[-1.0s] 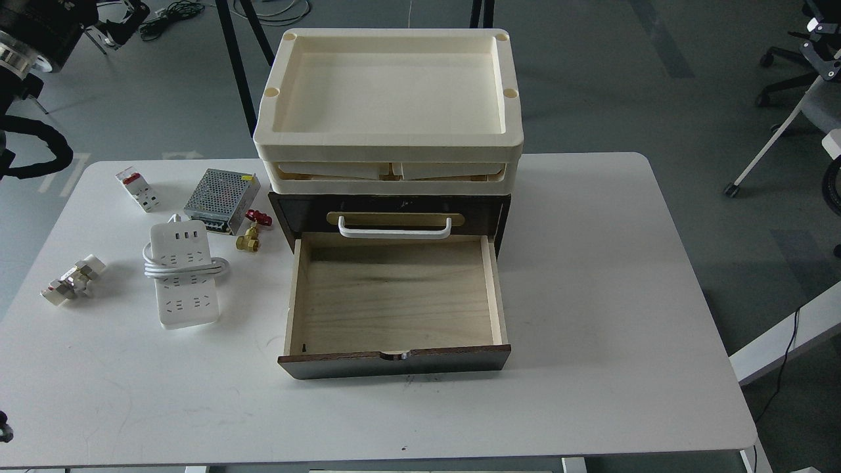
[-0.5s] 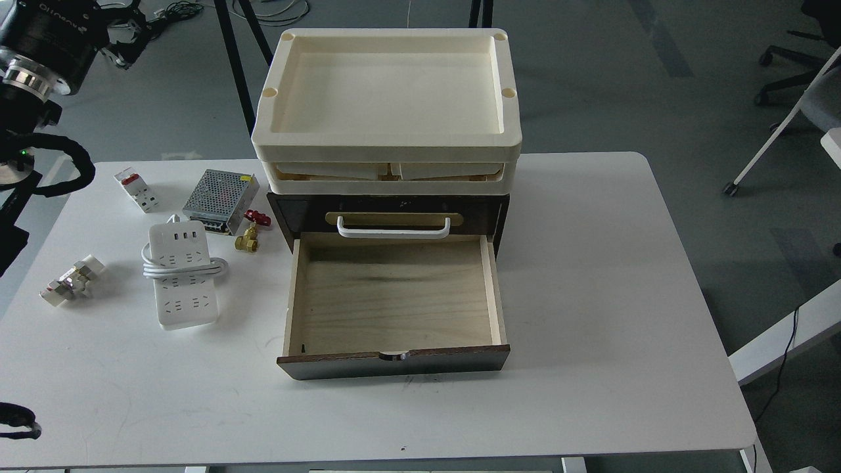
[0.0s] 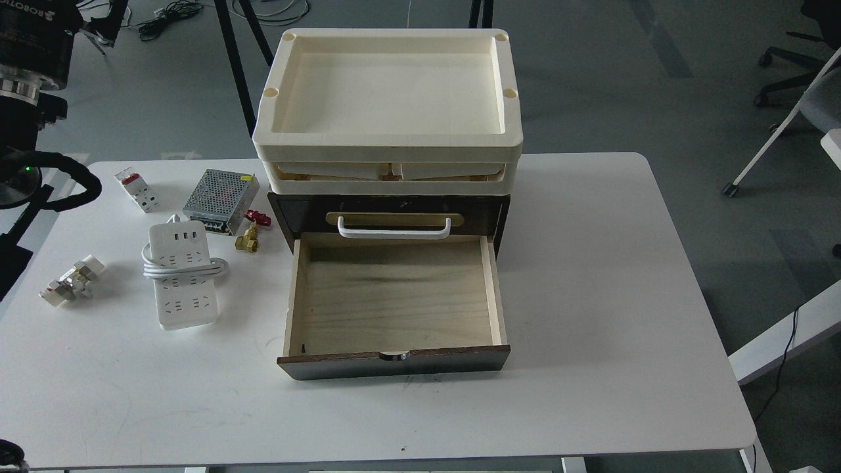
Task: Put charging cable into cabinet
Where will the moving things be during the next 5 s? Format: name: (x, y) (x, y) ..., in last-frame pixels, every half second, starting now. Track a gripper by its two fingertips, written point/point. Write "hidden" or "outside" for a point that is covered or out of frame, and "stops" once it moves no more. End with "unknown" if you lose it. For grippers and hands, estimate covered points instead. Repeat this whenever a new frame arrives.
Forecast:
white power strip with wrapped cable: (184, 272) (184, 272) (184, 272) (184, 272) (184, 272) (184, 272) (184, 275) (183, 278) (181, 276) (170, 253) (162, 259)
robot's left gripper: outside outside/(164, 46) (186, 287)/(145, 258) (204, 280)/(167, 250) (217, 275)/(183, 246) (210, 276)/(180, 251) (208, 282)/(186, 262) (205, 271)/(198, 265) (204, 270)/(204, 270) (185, 235)/(185, 235) (153, 220)/(153, 220)

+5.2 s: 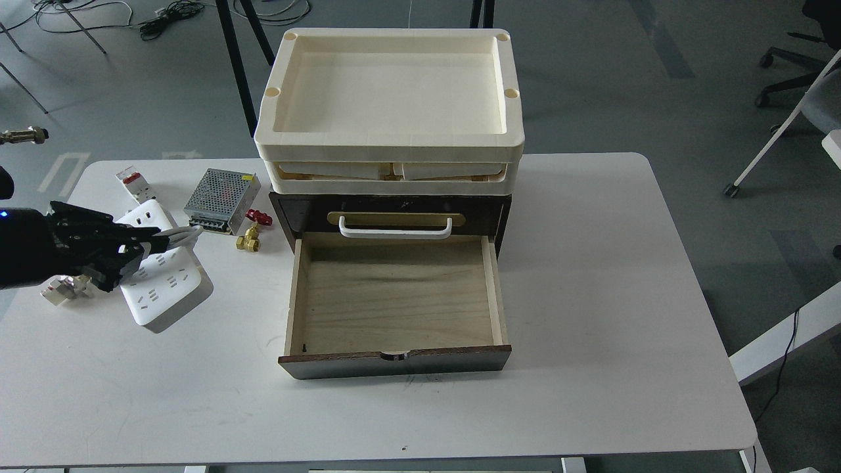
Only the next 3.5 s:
white power strip with wrapped cable: (159, 263) (236, 283) (306, 292) (376, 301) (369, 296) (358, 290) (359, 290) (379, 299)
robot's left gripper: (158, 233)/(158, 233) (265, 256)/(265, 256) (363, 244)/(363, 244) (370, 265)/(370, 265) (361, 258)/(361, 258) (348, 252)/(348, 252) (328, 255)/(325, 257) (324, 232)/(308, 257)

